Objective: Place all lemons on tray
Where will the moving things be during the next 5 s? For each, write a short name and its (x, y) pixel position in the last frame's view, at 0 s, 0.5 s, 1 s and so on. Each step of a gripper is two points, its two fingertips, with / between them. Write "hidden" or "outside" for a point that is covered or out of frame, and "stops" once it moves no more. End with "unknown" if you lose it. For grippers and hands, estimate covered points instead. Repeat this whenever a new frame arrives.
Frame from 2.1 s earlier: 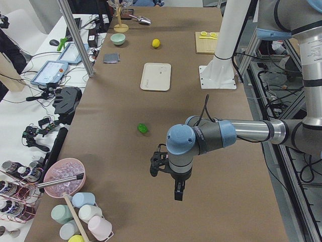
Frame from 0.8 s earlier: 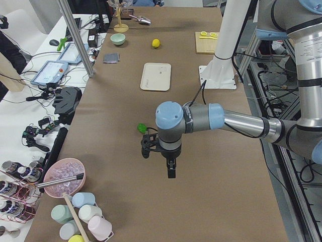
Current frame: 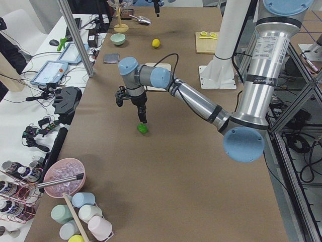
green lemon: (142, 128) (142, 128) (142, 128) (142, 128) (142, 128) (142, 126) (142, 118) (141, 110) (142, 101) (147, 86) (151, 71)
robot's left gripper: (145, 123)/(145, 111) (138, 125)/(139, 113) (139, 129)/(138, 118) (139, 127)/(138, 117) (140, 130)/(139, 119) (142, 132)/(141, 122) (143, 130)/(142, 123) (142, 119)/(142, 111) (138, 102)/(138, 95) (141, 83)/(140, 77) (152, 68)/(150, 62)
robot's right gripper: (158, 17)/(156, 13) (157, 26)/(156, 23) (158, 34)/(154, 30) (159, 37)/(153, 33) (161, 39)/(154, 35) (159, 39)/(152, 35) (158, 43)/(151, 38) (159, 44)/(151, 40) (159, 45)/(152, 41) (158, 43)/(153, 41) (157, 41)/(151, 39)

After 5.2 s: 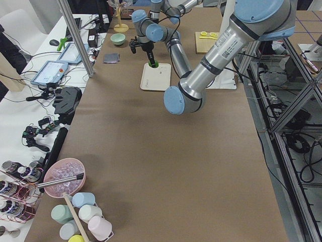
green lemon: (153, 64) (149, 72) (150, 76) (152, 78) (155, 79) (157, 77) (160, 73) stops
robot's left gripper: (154, 67)/(152, 62) (150, 75)/(148, 70) (150, 81)/(149, 76) (154, 82)/(152, 77) (155, 83)/(152, 76) (151, 85)/(149, 76) (144, 95)/(144, 85) (139, 109)/(141, 97) (146, 127)/(148, 113) (153, 151)/(155, 135) (167, 172)/(168, 154)
robot's right gripper: (154, 42)/(149, 40) (153, 51)/(147, 48) (154, 56)/(148, 54) (157, 61)/(150, 58) (157, 62)/(151, 60) (157, 63)/(151, 60) (158, 62)/(150, 59) (156, 60)/(147, 57) (150, 51)/(142, 48) (147, 42)/(141, 39) (151, 34)/(148, 31)

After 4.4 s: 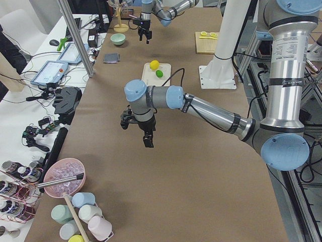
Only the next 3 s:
robot's left gripper: (152, 147)/(154, 132) (165, 168)/(166, 151) (172, 191)/(172, 172) (172, 191)/(173, 172) (174, 187)/(174, 167) stops
robot's right gripper: (147, 44)/(141, 41) (150, 36)/(146, 33) (158, 27)/(157, 23) (163, 20)/(163, 15) (165, 13)/(165, 8) (165, 7)/(165, 3) (164, 5)/(165, 1)

